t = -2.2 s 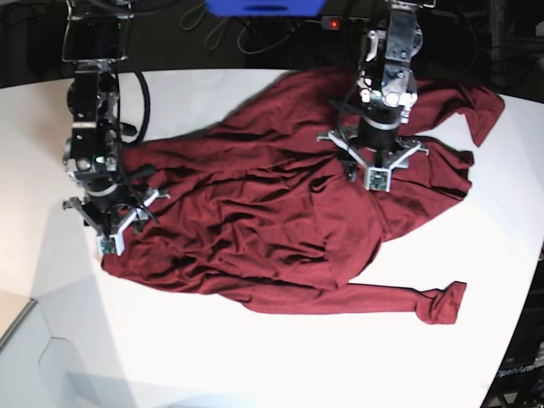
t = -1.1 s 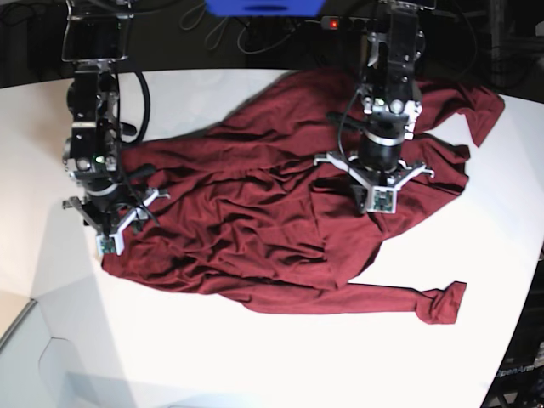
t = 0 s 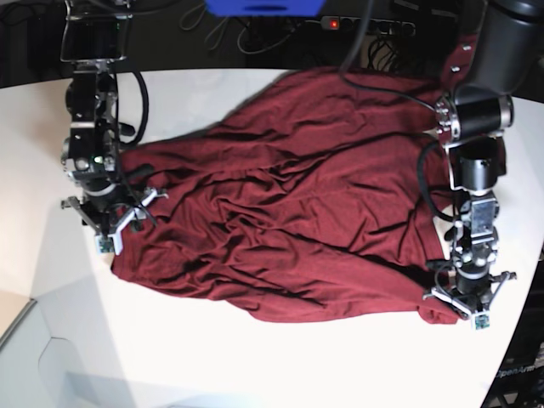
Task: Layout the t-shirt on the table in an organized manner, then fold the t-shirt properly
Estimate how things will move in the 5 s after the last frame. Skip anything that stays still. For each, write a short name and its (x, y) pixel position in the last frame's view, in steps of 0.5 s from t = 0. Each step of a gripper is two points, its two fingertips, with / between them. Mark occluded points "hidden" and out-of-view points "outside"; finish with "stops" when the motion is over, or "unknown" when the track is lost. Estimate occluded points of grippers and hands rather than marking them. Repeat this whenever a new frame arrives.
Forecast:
robot's left gripper: (466, 318)/(465, 318) (471, 327)/(454, 329) (457, 298)/(441, 303) (409, 216)/(395, 219) (461, 205)/(448, 209) (438, 244)/(423, 248) (461, 209)/(448, 213) (469, 205)/(456, 210) (468, 257)/(454, 262) (441, 243)/(428, 249) (459, 201)/(445, 204)
robot's right gripper: (137, 231)/(117, 232) (138, 231)/(117, 232) (139, 232)/(118, 234) (143, 221)/(124, 222) (132, 219)/(112, 220) (154, 274)/(133, 275) (155, 278)/(137, 279) (111, 278)/(93, 277) (124, 295)/(104, 295) (145, 256)/(126, 257) (147, 212)/(127, 215)

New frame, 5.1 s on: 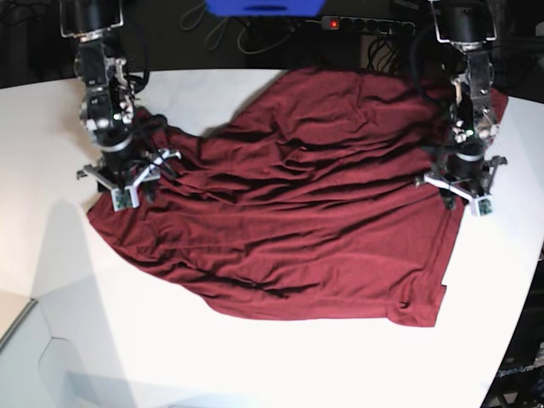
dark red long-sleeved t-shirt: (300, 197) (300, 197) (298, 190) (298, 185) stops
robot's left gripper: (460, 207)/(446, 210) (444, 256)/(431, 261) (456, 221)/(443, 225) (468, 221)/(454, 225) (455, 241)/(442, 246) (471, 234)/(459, 239) (474, 231)/(461, 235) stops
robot's right gripper: (151, 204)/(130, 208) (154, 233)/(133, 236) (144, 203)/(124, 206) (148, 214)/(127, 218) (163, 259)/(143, 264) (162, 264)/(144, 267) (140, 298)/(121, 302) (218, 274)/(200, 287) (220, 280)/(203, 293) (225, 265)/(208, 277) (227, 270)/(211, 282)

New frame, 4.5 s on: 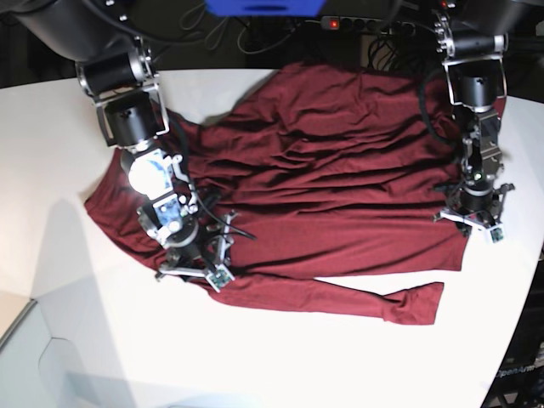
dark red long-sleeved t-shirt: (298, 185) (298, 185) (297, 186) (296, 188) (296, 190) (296, 190) (295, 189) (293, 182) (292, 176) stops
robot's left gripper: (474, 228)/(462, 233) (474, 228)/(462, 233) (474, 228)/(462, 232) (475, 224)/(462, 229) (474, 224)/(462, 229) (481, 251)/(467, 255) (451, 264)/(437, 269) (442, 258)/(429, 262) (451, 247)/(438, 250) (437, 320)/(422, 322) (403, 295)/(389, 296)
robot's right gripper: (225, 265)/(208, 277) (227, 270)/(211, 282) (206, 305)/(204, 306) (181, 338)/(178, 339) (187, 330)/(175, 336) (194, 305)/(165, 319) (225, 230)/(195, 246) (209, 184)/(181, 204) (188, 227)/(157, 247) (187, 208)/(157, 227) (186, 202)/(156, 221)

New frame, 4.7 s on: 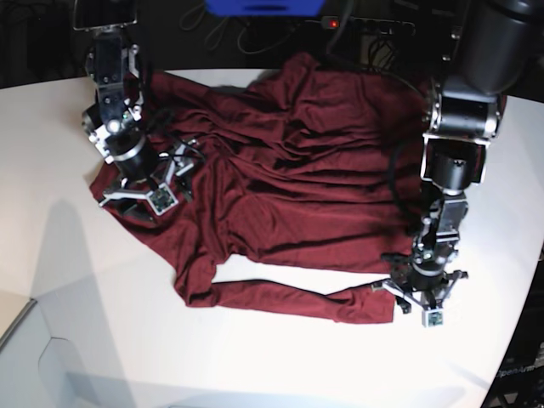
dark red long-sleeved t-shirt: (292, 176) (292, 175) (292, 174) (292, 172) (292, 171) (292, 167) stops
robot's left gripper: (418, 311)/(403, 313) (395, 297)/(380, 297) (396, 274)/(382, 273) (408, 255)/(393, 254) (416, 246)/(401, 245) (421, 247)/(406, 246) (401, 296)/(386, 297) (384, 288)/(369, 288) (401, 277)/(387, 276) (442, 270)/(428, 274) (447, 241)/(432, 244)
robot's right gripper: (186, 204)/(157, 223) (186, 199)/(156, 218) (187, 197)/(157, 216) (188, 225)/(158, 243) (203, 226)/(176, 241) (195, 189)/(166, 207) (194, 192)/(164, 211) (195, 177)/(166, 195) (195, 203)/(164, 222) (240, 284)/(230, 289) (267, 285)/(266, 285)

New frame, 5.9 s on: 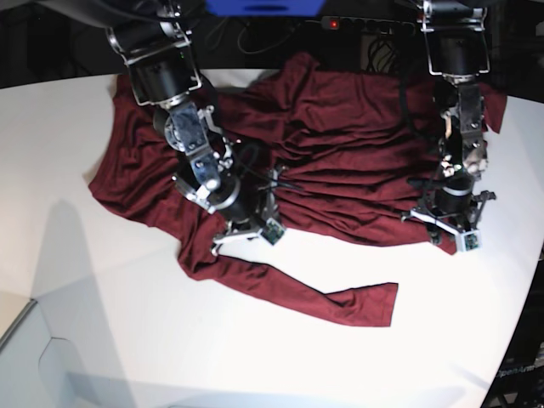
robot's left gripper: (447, 241)/(432, 245) (447, 241)/(432, 244) (447, 241)/(433, 244) (441, 303)/(426, 308) (400, 311)/(386, 316) (386, 309)/(372, 312) (386, 300)/(372, 303) (390, 285)/(376, 285) (428, 272)/(414, 272) (457, 257)/(444, 261) (436, 251)/(422, 253)
robot's right gripper: (279, 236)/(278, 237) (240, 292)/(239, 292) (265, 263)/(264, 263) (258, 271)/(257, 272) (207, 253)/(205, 254) (196, 213)/(195, 213) (190, 208)/(188, 209) (187, 204)/(186, 205) (204, 255)/(202, 256) (259, 288)/(258, 289) (276, 266)/(275, 266)

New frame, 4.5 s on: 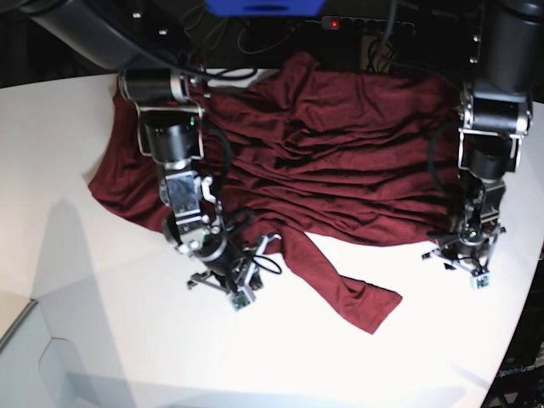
robot's left gripper: (458, 257)/(446, 261) (436, 251)/(422, 253) (435, 251)/(422, 253) (415, 305)/(400, 309) (391, 287)/(375, 291) (372, 283)/(360, 284) (432, 276)/(431, 277) (471, 264)/(470, 264) (473, 272)/(472, 272) (488, 328)/(487, 329) (486, 315)/(485, 315)
robot's right gripper: (256, 287)/(255, 288) (274, 268)/(272, 269) (326, 229)/(325, 231) (287, 270)/(285, 271) (230, 269)/(228, 270) (218, 249)/(217, 250) (202, 249)/(201, 250) (204, 210)/(203, 211) (198, 222)/(197, 223) stops

